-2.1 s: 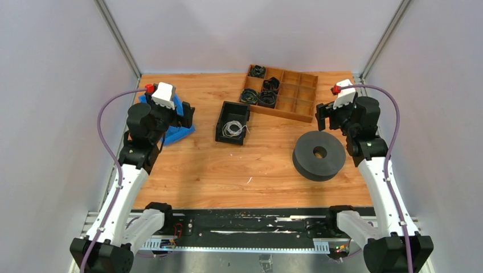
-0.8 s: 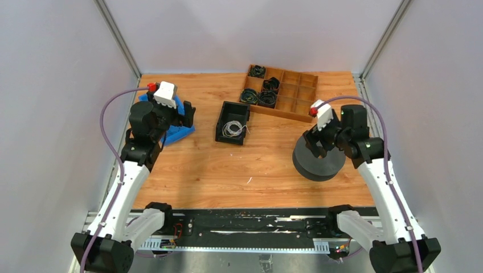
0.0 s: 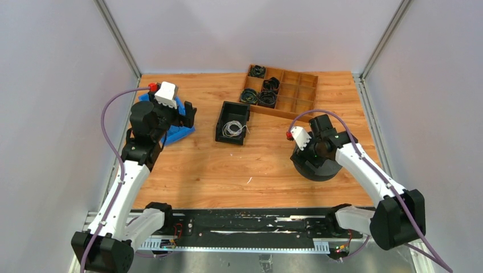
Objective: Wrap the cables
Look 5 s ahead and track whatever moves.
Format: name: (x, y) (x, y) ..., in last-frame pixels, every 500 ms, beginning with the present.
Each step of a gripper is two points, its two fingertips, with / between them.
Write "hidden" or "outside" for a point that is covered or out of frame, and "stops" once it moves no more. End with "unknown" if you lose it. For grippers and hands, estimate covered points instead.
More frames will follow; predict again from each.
dark grey spool: (318, 155) (318, 155) (316, 155) (294, 160) (272, 166) (268, 165) stops
thin white cable: (234, 129) (234, 129) (234, 129) (234, 129) (234, 129) (234, 129) (234, 129) (234, 129) (234, 129) (233, 122) (234, 118)
robot's left gripper: (174, 101)/(196, 108) (174, 101)/(196, 108) (174, 101)/(196, 108) (173, 100)/(196, 107) (175, 100)/(197, 106) (201, 109)/(218, 122) (223, 123)/(235, 137) (232, 124)/(240, 135) (238, 128)/(238, 128) (234, 69)/(234, 69) (228, 33)/(228, 33)
robot's right gripper: (304, 172)/(315, 156) (307, 173)/(318, 157) (307, 172)/(315, 157) (287, 179)/(290, 163) (271, 189)/(270, 171) (265, 184)/(263, 163) (274, 169)/(278, 149) (283, 160)/(290, 142) (284, 158)/(292, 140) (272, 130)/(284, 116) (245, 101)/(256, 90)

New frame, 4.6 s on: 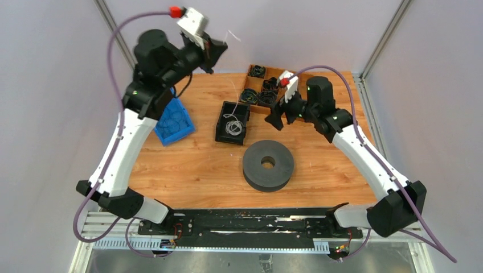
thin white cable: (233, 119) (234, 118) (234, 117) (231, 113) (239, 97) (267, 85) (287, 100) (293, 110) (289, 127) (286, 138) (287, 139)
robot's left gripper: (228, 46)/(228, 46) (230, 36)/(230, 36) (229, 39)/(229, 39) (215, 37)/(215, 37) (167, 33)/(167, 33) (183, 29)/(183, 29) (198, 44)/(198, 44) (193, 41)/(193, 41) (240, 56)/(240, 56) (279, 70)/(279, 70) (283, 78)/(283, 78)
robot's right gripper: (265, 119)/(278, 104) (241, 108)/(251, 97) (236, 115)/(247, 105) (233, 124)/(237, 120) (248, 88)/(248, 87) (313, 81)/(314, 80) (349, 131)/(350, 130) (351, 144)/(358, 141) (329, 154)/(341, 143) (294, 114)/(303, 101) (273, 101)/(278, 88)

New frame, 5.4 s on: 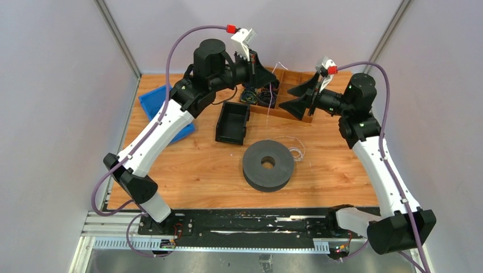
thin white cable: (288, 140) (288, 140) (289, 140) (289, 140) (289, 140) (289, 140) (289, 140) (290, 141) (299, 139) (309, 137) (308, 138)
robot's left gripper: (276, 77)/(276, 77) (279, 79)/(279, 79) (280, 82)/(280, 82) (279, 85)/(279, 85) (280, 85)/(280, 85) (278, 84)/(278, 84) (279, 85)/(279, 85) (277, 86)/(278, 87) (243, 89)/(256, 98) (251, 141)/(252, 164) (264, 169)/(257, 191)
robot's right gripper: (279, 104)/(286, 91) (268, 103)/(273, 93) (269, 97)/(269, 97) (270, 100)/(271, 98) (269, 99)/(270, 97) (269, 99)/(270, 98) (269, 96)/(270, 93) (270, 96)/(270, 95) (301, 91)/(302, 90) (340, 68)/(341, 67) (335, 79)/(335, 79)

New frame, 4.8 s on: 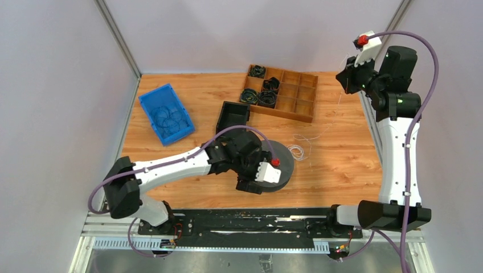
dark grey spool: (268, 165) (268, 165) (268, 165) (268, 165) (266, 163) (265, 162) (265, 161) (265, 161) (265, 159) (263, 156) (261, 154)
thin white cable: (308, 138) (308, 139) (307, 140) (306, 140) (306, 140) (305, 141) (304, 141) (303, 141) (301, 142) stops
robot's left gripper: (262, 166)/(256, 189) (269, 166)/(261, 188) (267, 168)/(259, 188) (266, 169)/(260, 187) (265, 169)/(262, 187) (260, 159)/(263, 177) (263, 163)/(267, 171) (265, 163)/(269, 169) (259, 156)/(263, 160) (257, 154)/(261, 157) (256, 154)/(260, 157)
robot's right gripper: (337, 76)/(337, 76) (334, 83)/(334, 83) (332, 86)/(333, 86) (331, 87)/(332, 87) (330, 88)/(330, 87) (325, 87)/(325, 87) (315, 92)/(316, 92) (311, 94)/(311, 93) (300, 103)/(301, 103) (296, 111)/(297, 111) (293, 114)/(293, 113)

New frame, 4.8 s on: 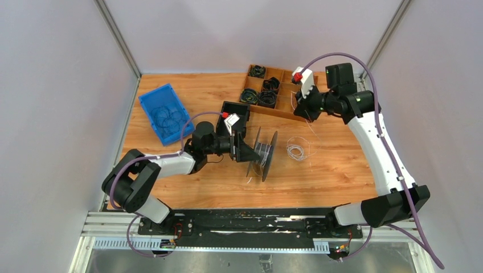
thin white cable: (300, 143) (299, 143) (297, 146) (294, 149) (294, 150) (294, 150) (289, 154) (284, 157) (281, 159) stops
robot's left gripper: (256, 154)/(260, 157) (253, 155)/(258, 158) (251, 153)/(258, 159) (249, 149)/(254, 156) (246, 148)/(250, 155) (242, 139)/(249, 153) (240, 121)/(248, 138) (238, 128)/(248, 141) (240, 131)/(249, 145) (244, 144)/(251, 155) (248, 153)/(253, 164)
robot's right gripper: (294, 113)/(294, 113) (291, 117)/(292, 116) (286, 128)/(286, 127) (279, 143)/(279, 143) (281, 143)/(281, 142) (282, 137)/(282, 137) (273, 152)/(273, 151) (262, 165)/(262, 164) (256, 169)/(256, 169) (256, 170)/(256, 170) (260, 172)/(261, 172)

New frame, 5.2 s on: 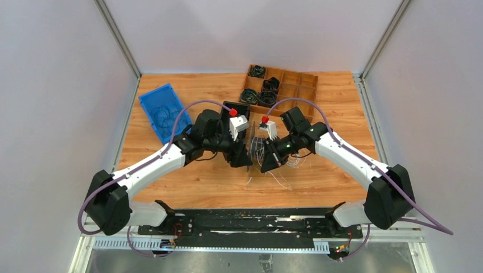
robot's left gripper: (247, 152)/(253, 163) (251, 143)/(261, 153) (247, 141)/(259, 151) (248, 142)/(259, 152) (248, 140)/(258, 149) (250, 140)/(256, 144) (250, 139)/(252, 140) (250, 138)/(253, 140) (250, 139)/(256, 143) (250, 138)/(256, 143) (251, 138)/(253, 140)
robot's right gripper: (261, 171)/(262, 170) (260, 168)/(260, 168) (258, 167)/(258, 167) (256, 166)/(257, 166) stops

